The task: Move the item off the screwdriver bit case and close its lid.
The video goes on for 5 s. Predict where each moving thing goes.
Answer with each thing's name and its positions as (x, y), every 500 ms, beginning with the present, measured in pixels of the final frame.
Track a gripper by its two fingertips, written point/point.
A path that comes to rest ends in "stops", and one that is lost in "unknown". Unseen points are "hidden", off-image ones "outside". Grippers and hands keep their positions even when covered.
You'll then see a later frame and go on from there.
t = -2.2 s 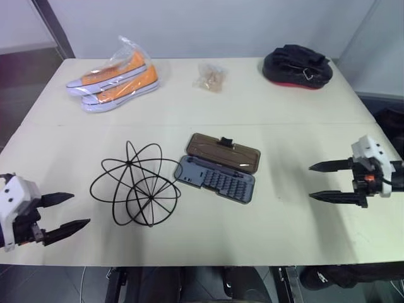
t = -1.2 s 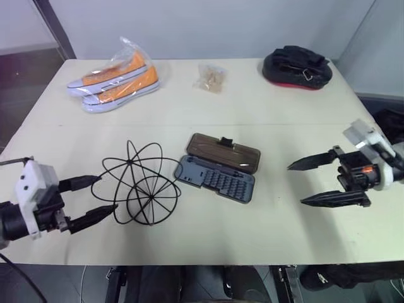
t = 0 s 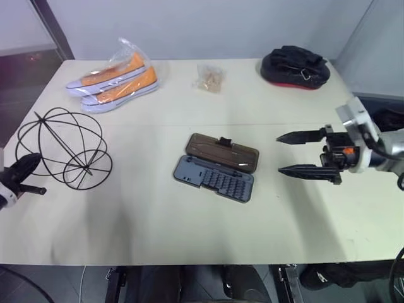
screwdriver bit case: (217, 167) (217, 167) (217, 167) (217, 167) (217, 167) (212, 166) (208, 163) (209, 173) (211, 185) (213, 198) (215, 198)
left gripper: (40, 155)/(42, 157) (21, 164)/(40, 170) (28, 181)/(53, 197) (130, 151)/(141, 179) (161, 140)/(162, 170) (160, 145)/(160, 177) (159, 146)/(159, 179) (161, 162)/(161, 191) (165, 182)/(164, 206) (168, 201)/(167, 222) (181, 210)/(181, 216)
right gripper: (276, 140)/(278, 170) (275, 139)/(275, 167) (275, 139)/(275, 166) (280, 141)/(272, 167) (255, 132)/(244, 152) (240, 139)/(234, 148) (235, 143)/(233, 147) (234, 145)/(234, 156) (235, 147)/(235, 167) (235, 149)/(236, 179) (231, 152)/(232, 179)

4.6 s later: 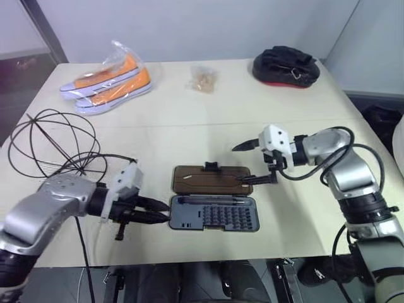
left gripper: (170, 209)/(170, 218) (183, 211)/(183, 215) (188, 211)/(188, 214) (187, 211)/(187, 214) (187, 211)/(187, 214) (188, 211)/(188, 214) (181, 210)/(181, 213) (173, 191)/(173, 193) (181, 167)/(182, 170) (192, 167)/(192, 169) (197, 174)/(197, 177)
right gripper: (232, 150)/(235, 179) (230, 152)/(231, 178) (230, 158)/(230, 173) (231, 165)/(231, 170) (234, 165)/(234, 168) (238, 165)/(238, 167) (240, 165)/(241, 167) (240, 163)/(240, 165) (241, 160)/(241, 166) (251, 146)/(245, 172) (279, 167)/(273, 204)

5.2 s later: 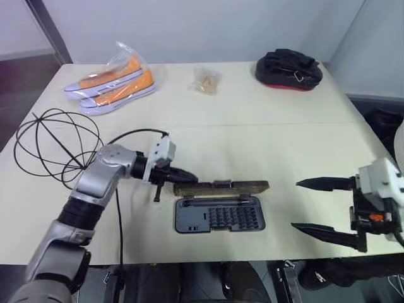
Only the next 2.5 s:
screwdriver bit case: (220, 206) (224, 211) (225, 215) (224, 213) (222, 212) (220, 210)
left gripper: (198, 179)/(198, 182) (196, 171)/(196, 174) (201, 196)/(199, 198) (207, 195)/(205, 197) (214, 194)/(212, 196) (218, 192)/(216, 194)
right gripper: (295, 184)/(291, 224) (284, 207)/(279, 243) (296, 215)/(290, 251) (270, 220)/(266, 244) (244, 225)/(242, 237) (223, 227)/(222, 230)

